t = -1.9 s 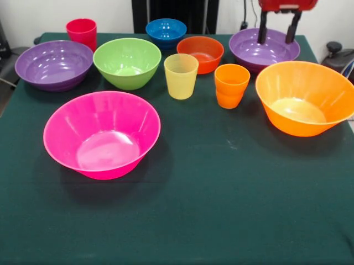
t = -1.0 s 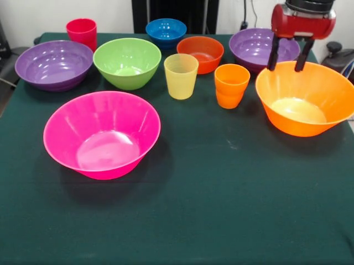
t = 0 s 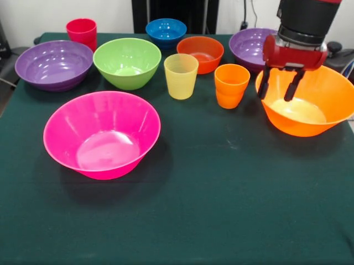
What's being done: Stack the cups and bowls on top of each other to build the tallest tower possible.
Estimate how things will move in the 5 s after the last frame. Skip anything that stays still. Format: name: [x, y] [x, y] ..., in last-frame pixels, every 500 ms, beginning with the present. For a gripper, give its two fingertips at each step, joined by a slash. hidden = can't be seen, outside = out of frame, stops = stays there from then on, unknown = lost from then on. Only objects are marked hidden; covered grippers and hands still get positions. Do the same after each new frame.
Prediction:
large orange bowl: [305, 98] [305, 98] [306, 97] [307, 99] [312, 101] [310, 102] [299, 103] [294, 103] stops
gripper: [287, 100]/[268, 98] [281, 112]/[262, 111] [279, 110]/[260, 110] [273, 109]/[255, 108] [281, 100]/[264, 100] [274, 103]/[258, 102] [260, 112]/[242, 109] [256, 117]/[239, 114] [258, 109]/[241, 106] [266, 95]/[250, 91] [293, 90]/[274, 85]

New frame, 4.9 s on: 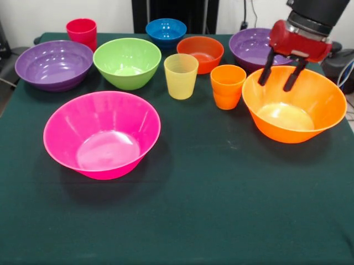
gripper: [288, 90]/[269, 86] [320, 89]/[300, 85] [334, 90]/[314, 87] [343, 90]/[322, 87] [352, 89]/[330, 86] outside/[338, 85] outside/[336, 93] [347, 107]/[329, 104] [336, 107]/[335, 107] [337, 109]/[336, 108] [348, 111]/[328, 107]

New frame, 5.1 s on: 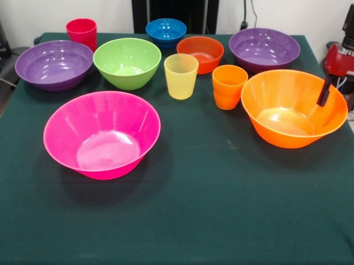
large orange bowl: [294, 108] [293, 108] [290, 107] [287, 107] [287, 107] [299, 105] [336, 103] [351, 86] [344, 52] [349, 36] [353, 39]
gripper: [347, 111]/[328, 107] [349, 110]/[329, 106] [344, 109]/[335, 107] [343, 110]/[343, 110] [343, 109]/[343, 109] [350, 95]/[350, 95] outside outside outside outside outside

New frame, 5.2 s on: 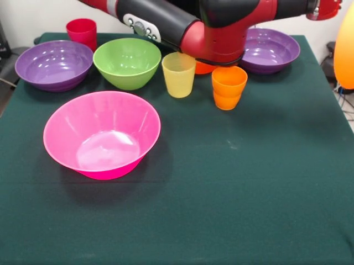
large orange bowl: [353, 42] [353, 47] [353, 51] [353, 56] [353, 61] [353, 79] [353, 105] [352, 127] [347, 145] [309, 155] [292, 144]
yellow cup: [179, 75] [175, 75] [169, 76] [179, 76] stops
gripper: outside outside outside outside outside outside outside outside outside [325, 89]/[325, 89] [302, 71]/[302, 71]

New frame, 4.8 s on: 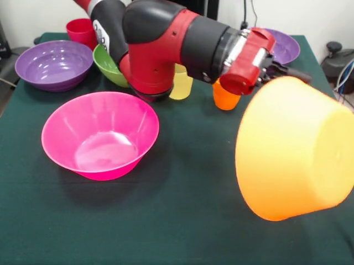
large orange bowl: [294, 149] [288, 135] [299, 146] [270, 167] [296, 141] [326, 140] [315, 148] [317, 148] stops
yellow cup: [178, 77] [178, 77] [178, 77] [178, 77] [178, 77] [179, 77] [185, 72] [186, 70] [182, 69] [175, 66] [175, 66]
gripper: [307, 77]/[307, 77] [297, 68]/[297, 68] [295, 70]/[295, 70] [291, 75]/[291, 75] [290, 75]/[290, 75] [302, 90]/[295, 95] [347, 120]/[340, 131] [347, 118]/[340, 129] [328, 128]/[319, 137] [333, 126]/[322, 134] outside/[343, 129]

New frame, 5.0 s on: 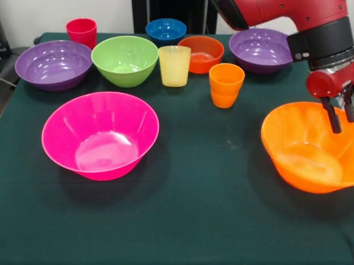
large orange bowl: [319, 147] [337, 123] [336, 122] [327, 124] [325, 126] [325, 126] [325, 126] [327, 128] [337, 124] [342, 122] [326, 120]
gripper: outside/[343, 129] [322, 125]/[312, 131] [304, 138]/[293, 142] [315, 152]/[304, 155] [340, 157]/[330, 160] outside/[347, 143] [331, 147]/[320, 146] [304, 150]/[291, 151] [302, 135]/[285, 137] [308, 129]/[291, 130] [289, 134]/[273, 135]

